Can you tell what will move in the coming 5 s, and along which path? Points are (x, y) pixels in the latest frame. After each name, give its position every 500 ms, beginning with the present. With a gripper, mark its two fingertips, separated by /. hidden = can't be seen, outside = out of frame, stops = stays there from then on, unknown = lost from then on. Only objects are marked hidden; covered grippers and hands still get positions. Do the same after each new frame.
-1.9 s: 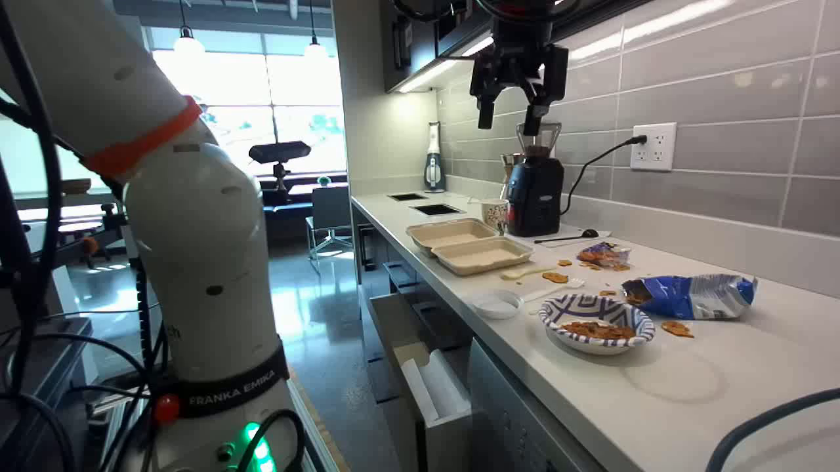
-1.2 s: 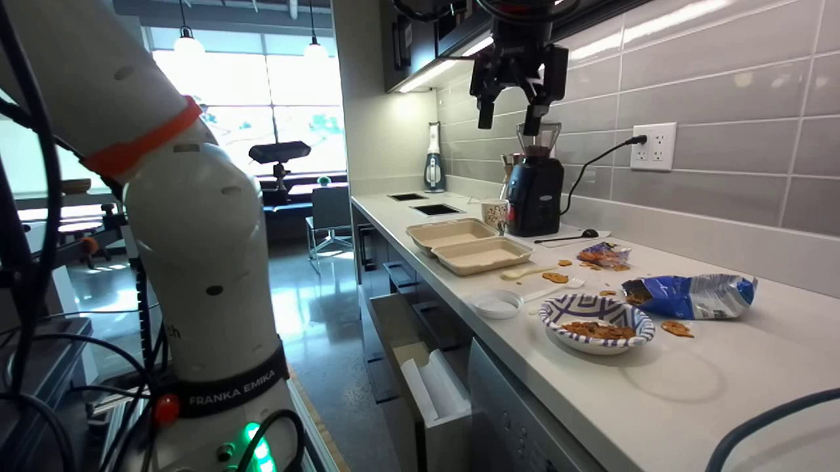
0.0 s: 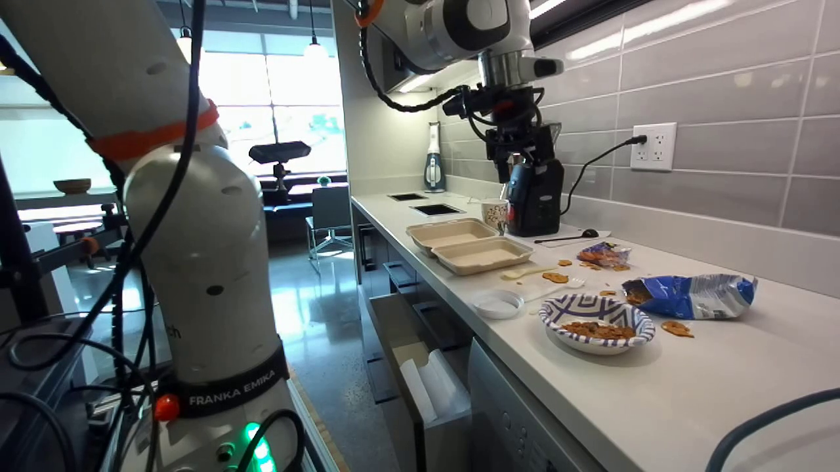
gripper: (538, 187)/(507, 183) (539, 191)/(509, 187) (539, 219)/(512, 213) (545, 239)/(518, 231) (552, 252)/(525, 242) (551, 263)/(526, 252) (552, 267)/(530, 255) (556, 269)/(538, 256) (562, 272)/(545, 259) (564, 275)/(550, 262) (564, 277)/(552, 264)

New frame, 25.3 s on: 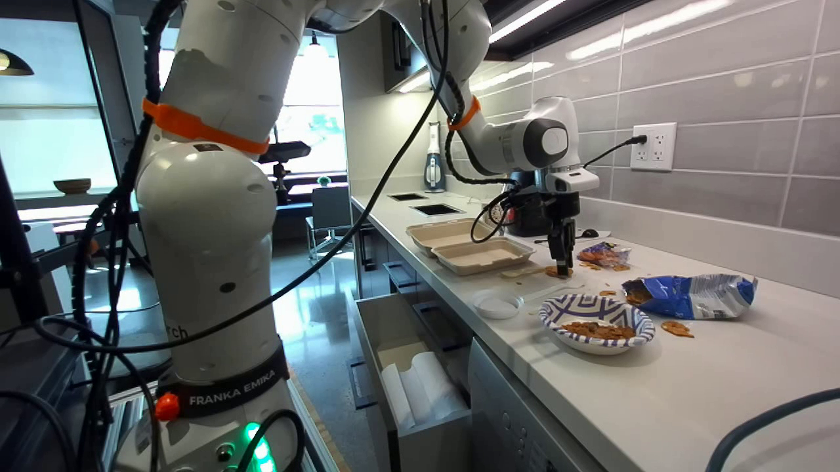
orange pretzel chip: (559, 270) (558, 266) (552, 266) (545, 265) (538, 265) (528, 264) (522, 264) stops
gripper: (564, 274)/(567, 267) (563, 270)/(566, 263) (557, 268)/(561, 262) (549, 266)/(553, 258) (541, 267)/(545, 260) (531, 267)/(535, 260) (525, 266)/(529, 259) stops

